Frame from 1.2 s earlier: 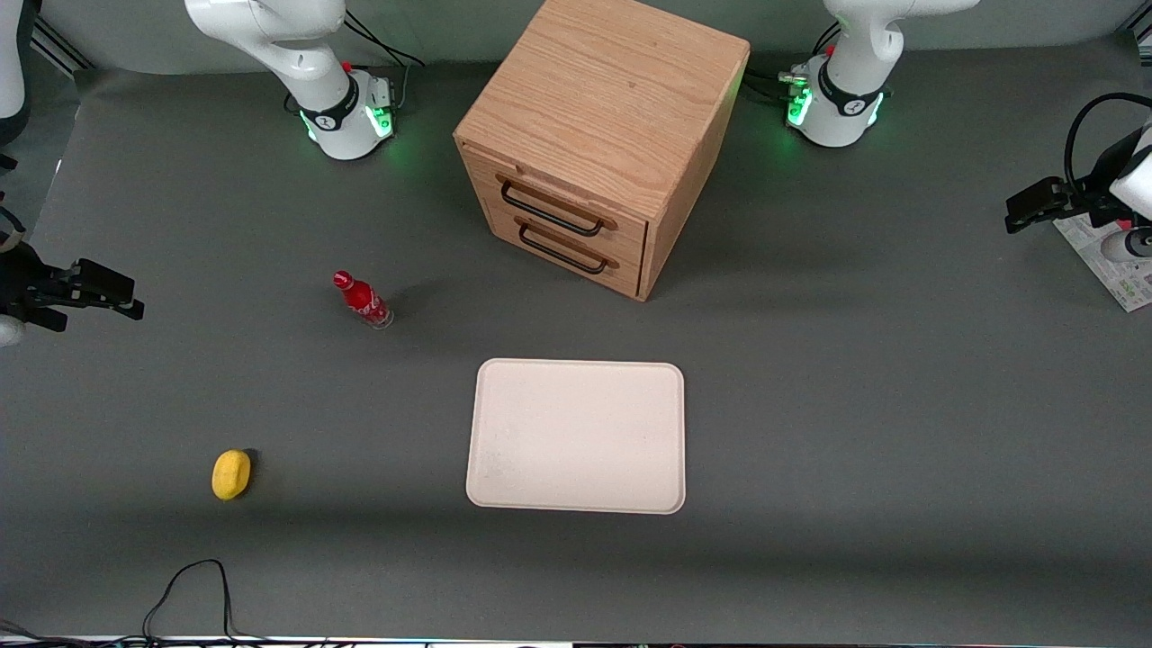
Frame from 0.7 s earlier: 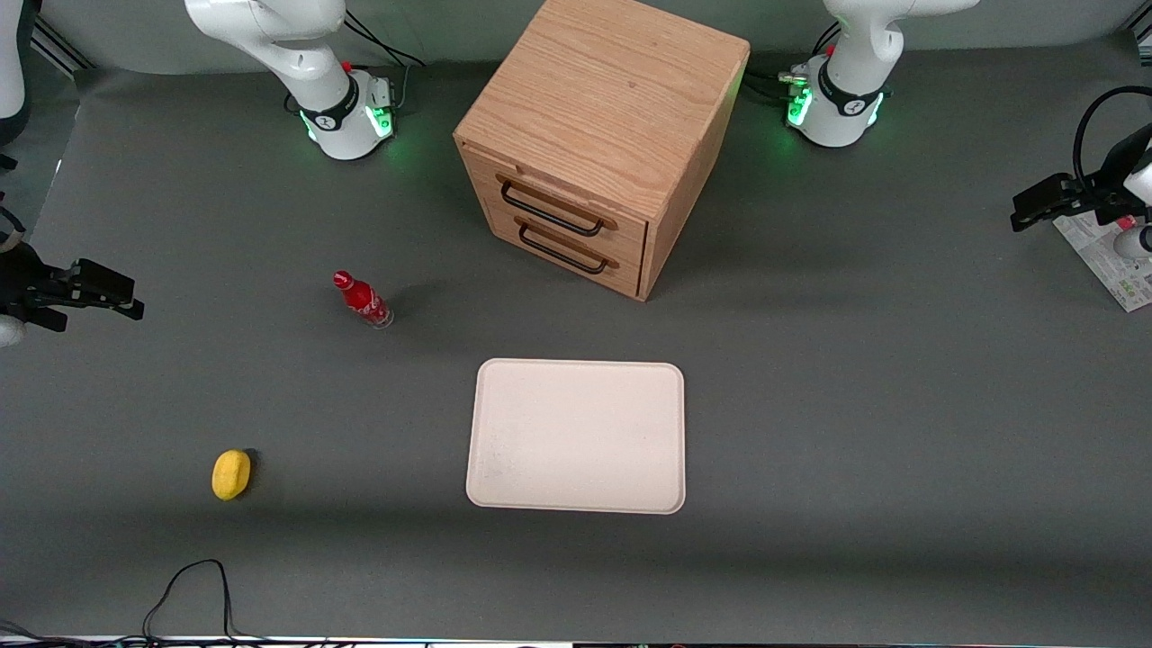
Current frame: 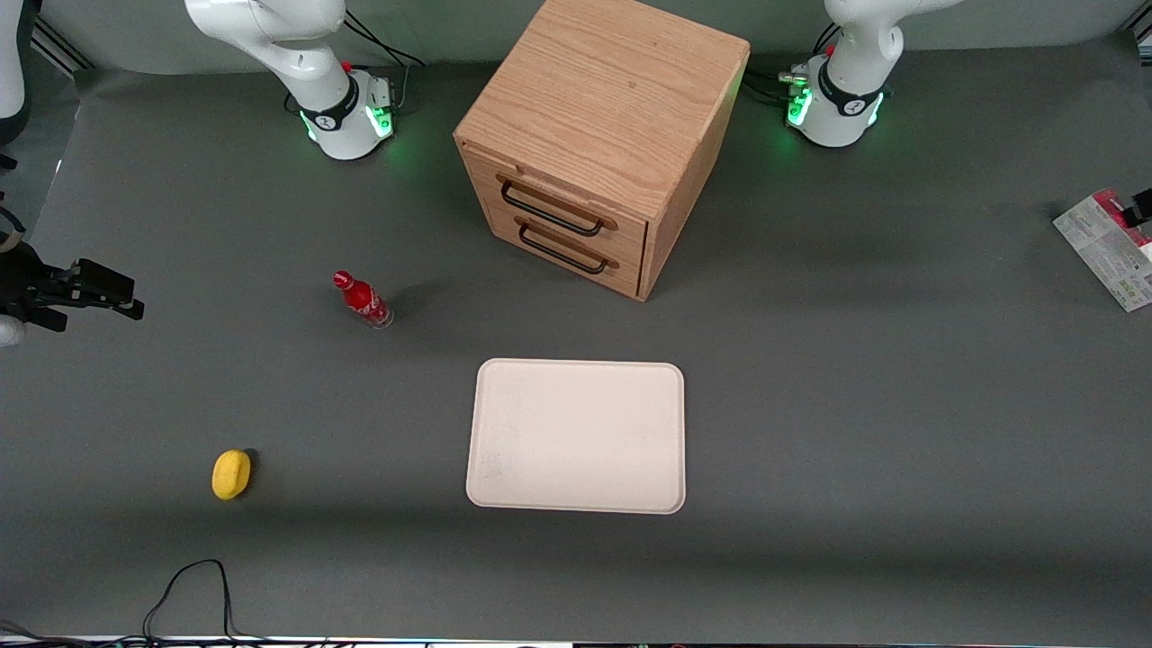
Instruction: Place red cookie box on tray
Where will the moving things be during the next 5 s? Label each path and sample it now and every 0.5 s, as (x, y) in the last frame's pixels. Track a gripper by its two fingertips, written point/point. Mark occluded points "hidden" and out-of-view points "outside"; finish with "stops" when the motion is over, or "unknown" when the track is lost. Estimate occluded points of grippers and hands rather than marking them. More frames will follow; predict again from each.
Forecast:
red cookie box: (1114, 250) (1114, 250) (1114, 250) (1114, 250) (1114, 250) (1114, 250) (1114, 250) (1119, 250) (1131, 251) (1142, 252) (1058, 295)
gripper: (1124, 220)/outside outside outside outside (1130, 246)/outside (1121, 252)/outside (1114, 256)/(1145, 231) (1123, 247)/(1129, 243) outside outside (1078, 292)/(1085, 289)

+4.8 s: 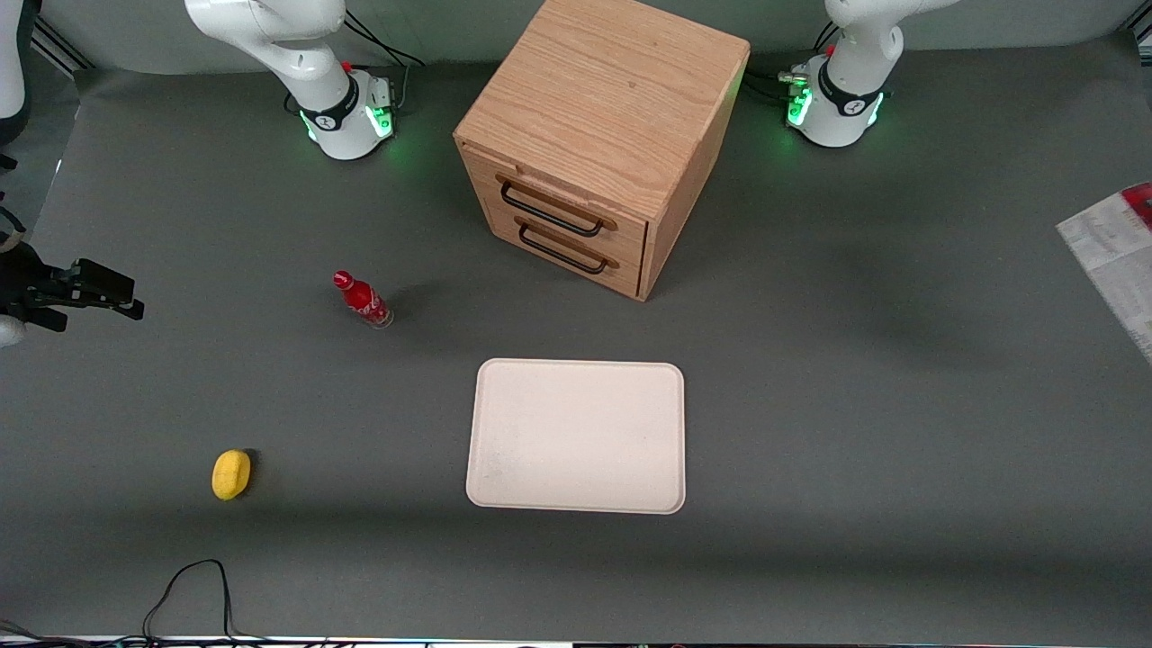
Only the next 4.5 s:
red cookie box: (1132, 281) (923, 320) (765, 360) (701, 393) (654, 419) stops
gripper: outside (912, 312)/(918, 311) (718, 372)/(721, 372) (656, 395)/(660, 395) (650, 410)/(653, 410) (650, 421)/(658, 421) (634, 426)/(681, 423) (719, 429)/(781, 426) (886, 357)/(959, 354) (969, 243)/(1042, 239)

